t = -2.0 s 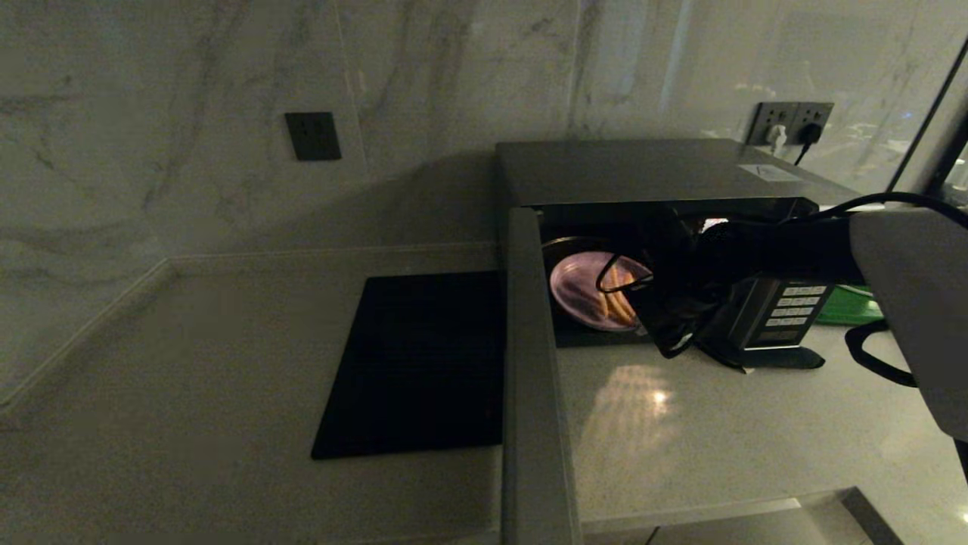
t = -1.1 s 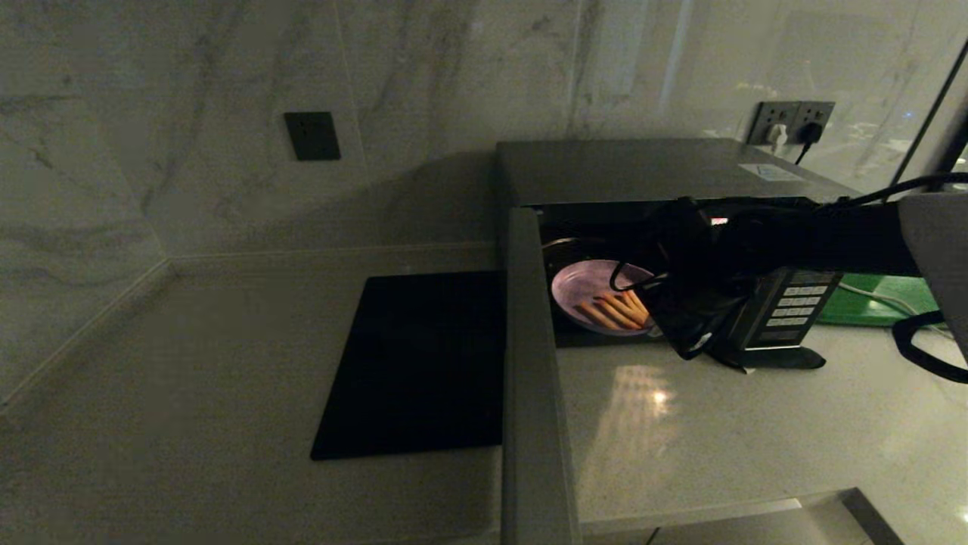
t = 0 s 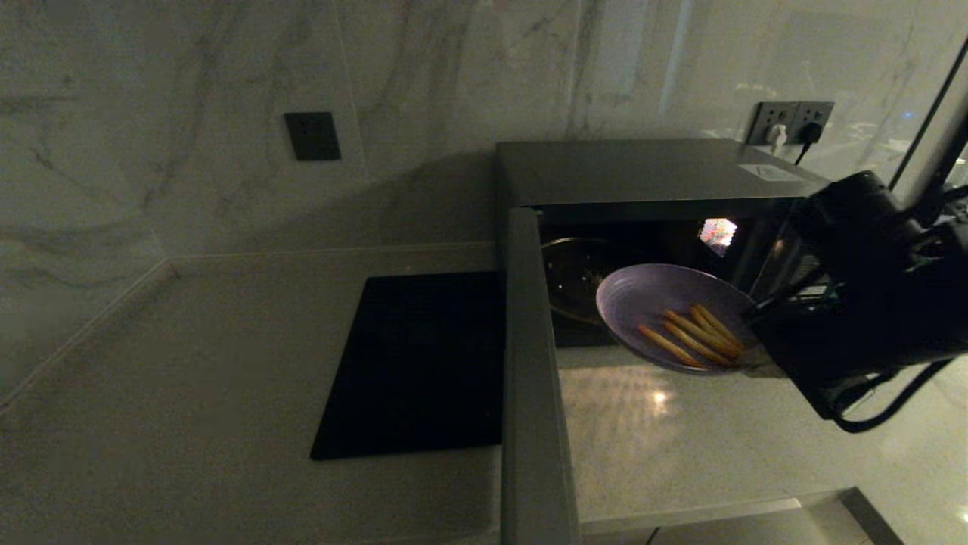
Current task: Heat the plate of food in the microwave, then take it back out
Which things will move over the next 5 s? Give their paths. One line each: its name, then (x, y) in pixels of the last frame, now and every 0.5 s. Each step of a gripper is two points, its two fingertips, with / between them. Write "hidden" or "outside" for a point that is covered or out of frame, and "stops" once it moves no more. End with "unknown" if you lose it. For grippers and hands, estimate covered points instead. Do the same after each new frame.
purple plate of fries: (682, 318) (848, 358) (931, 379) (946, 396) (942, 413) (936, 422) (932, 428) stops
robot's right gripper: (745, 366)/(746, 368) (931, 422)/(933, 425) outside outside outside outside outside outside outside outside outside

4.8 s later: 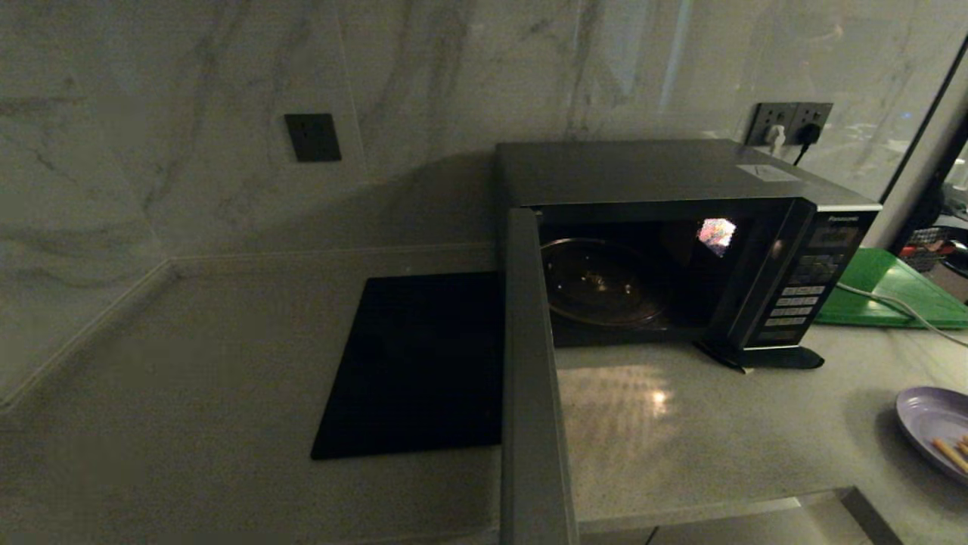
robot's right gripper: outside outside outside outside outside outside outside (790, 159)/(792, 161) (599, 247)/(602, 249) (524, 433)/(528, 432) (492, 479)/(495, 477)

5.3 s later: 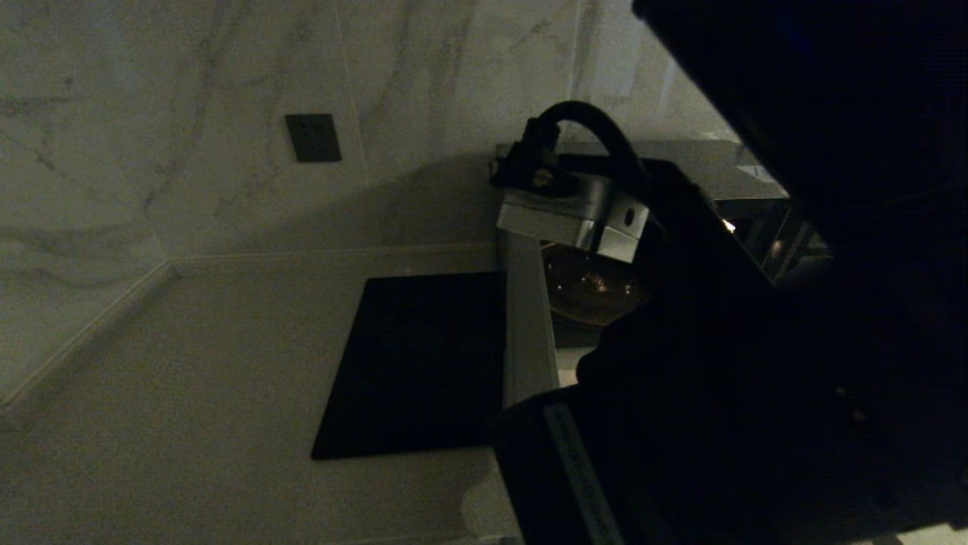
black microwave door with silver trim: (534, 386) (540, 387) (578, 394) (613, 398) (652, 394) (679, 377) (696, 351) (695, 325) (680, 304) (670, 294) (663, 289)
robot's right gripper: (465, 506)/(469, 504) (475, 491)/(478, 489) (528, 415)/(531, 415) (575, 385)/(578, 385) (632, 363)/(635, 364) (681, 333)/(684, 334) (712, 308)/(715, 308) (745, 288)/(748, 289) (795, 258)/(797, 259) (779, 244)/(781, 245) (778, 230)/(780, 231)

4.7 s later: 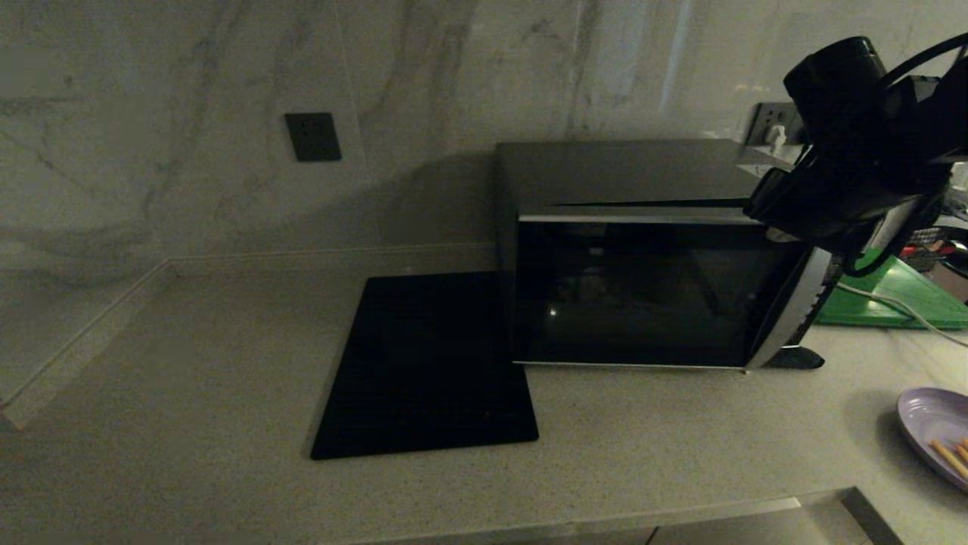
robot's right gripper: (776, 237)/(778, 238) (775, 229)/(777, 229) (774, 229)/(776, 230) (770, 226)/(772, 227) (769, 223)/(771, 224) (835, 227)/(837, 228) outside outside outside outside outside

